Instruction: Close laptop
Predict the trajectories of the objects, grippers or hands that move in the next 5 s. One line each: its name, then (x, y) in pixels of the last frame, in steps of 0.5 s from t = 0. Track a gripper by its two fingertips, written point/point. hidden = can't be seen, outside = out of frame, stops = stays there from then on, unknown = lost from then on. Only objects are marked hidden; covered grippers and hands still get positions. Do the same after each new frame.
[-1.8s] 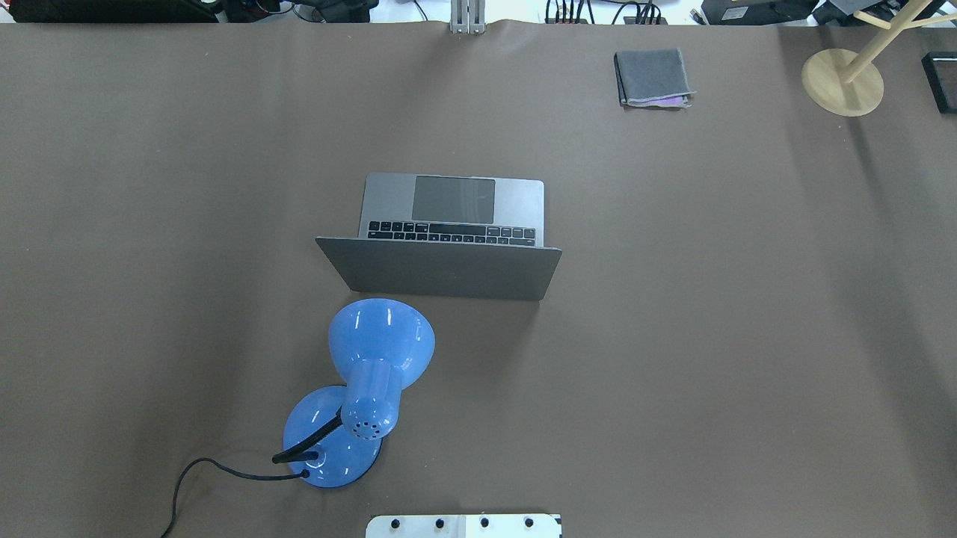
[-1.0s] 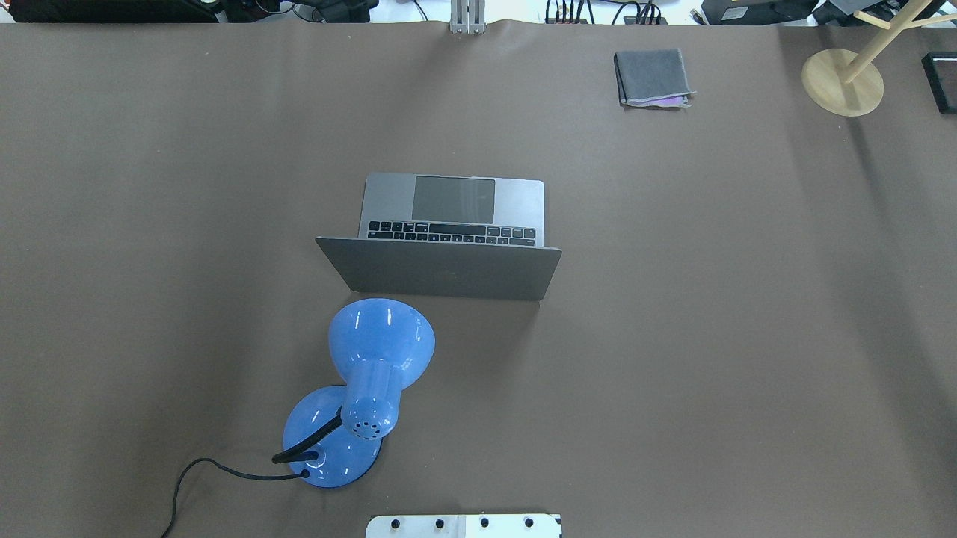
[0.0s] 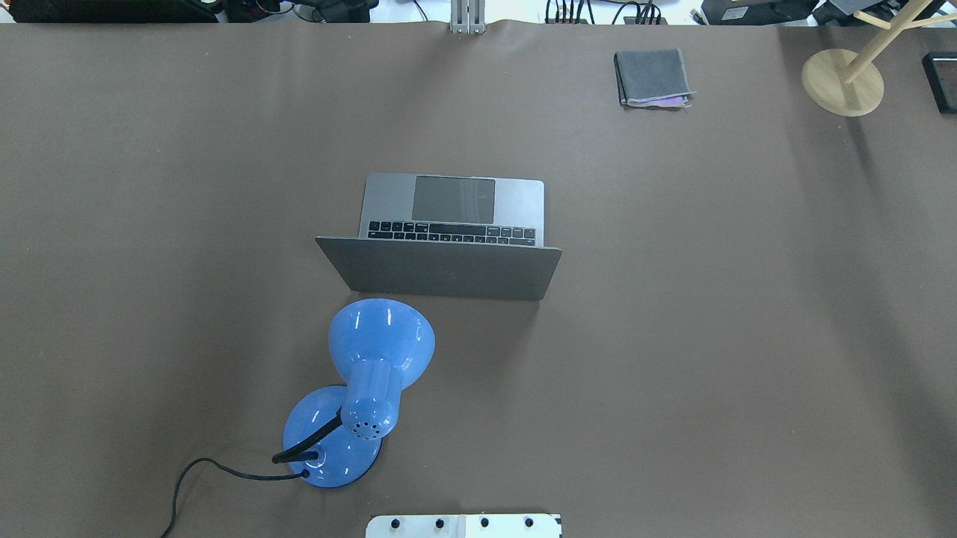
robot's left gripper: outside outside outside outside (10, 169)/(35, 181) (149, 222)/(179, 234) (239, 287)/(269, 298) (288, 323)/(289, 323) (339, 321)/(339, 321) (345, 313)/(345, 313) (337, 274)/(337, 274)
robot's right gripper: outside outside outside (897, 243)/(939, 234) (757, 282)/(802, 286) (649, 342)/(693, 349) (576, 352)/(607, 358) (571, 351)/(571, 351) (546, 325)/(546, 325) (542, 308)/(542, 308) (542, 298)/(542, 298)

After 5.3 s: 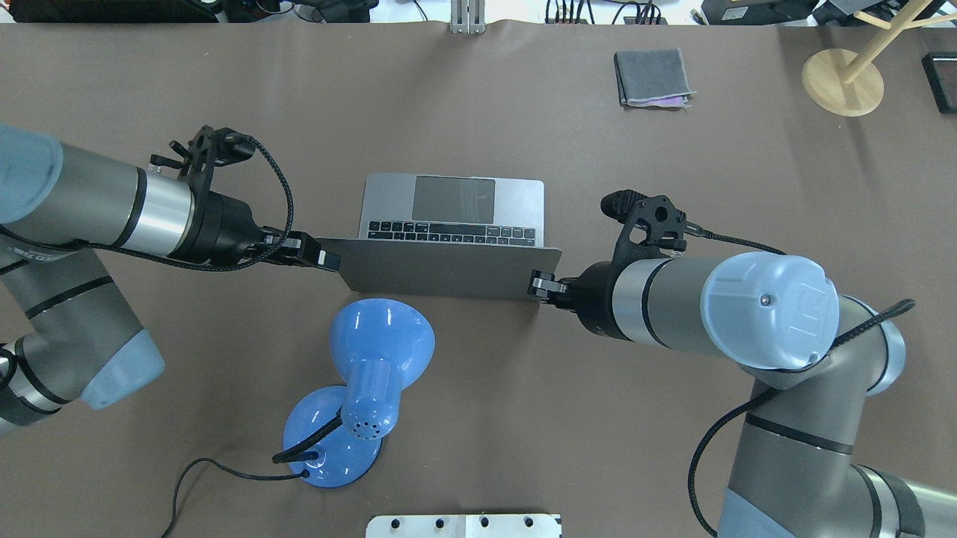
robot's left gripper: (338, 258)/(338, 258) (332, 241)/(332, 241) (343, 218)/(343, 218) (355, 182)/(355, 182) (363, 169)/(363, 169) (371, 177)/(371, 177) (369, 167)/(369, 167) (267, 130)/(283, 128) (21, 98)/(77, 115) outside outside
robot's right gripper: (539, 289)/(539, 289) (538, 254)/(538, 254) (533, 220)/(533, 220) (533, 190)/(533, 190) (525, 184)/(525, 184) (523, 184)/(523, 184) (527, 161)/(527, 161) (606, 133)/(623, 137) (778, 129)/(838, 125) outside outside

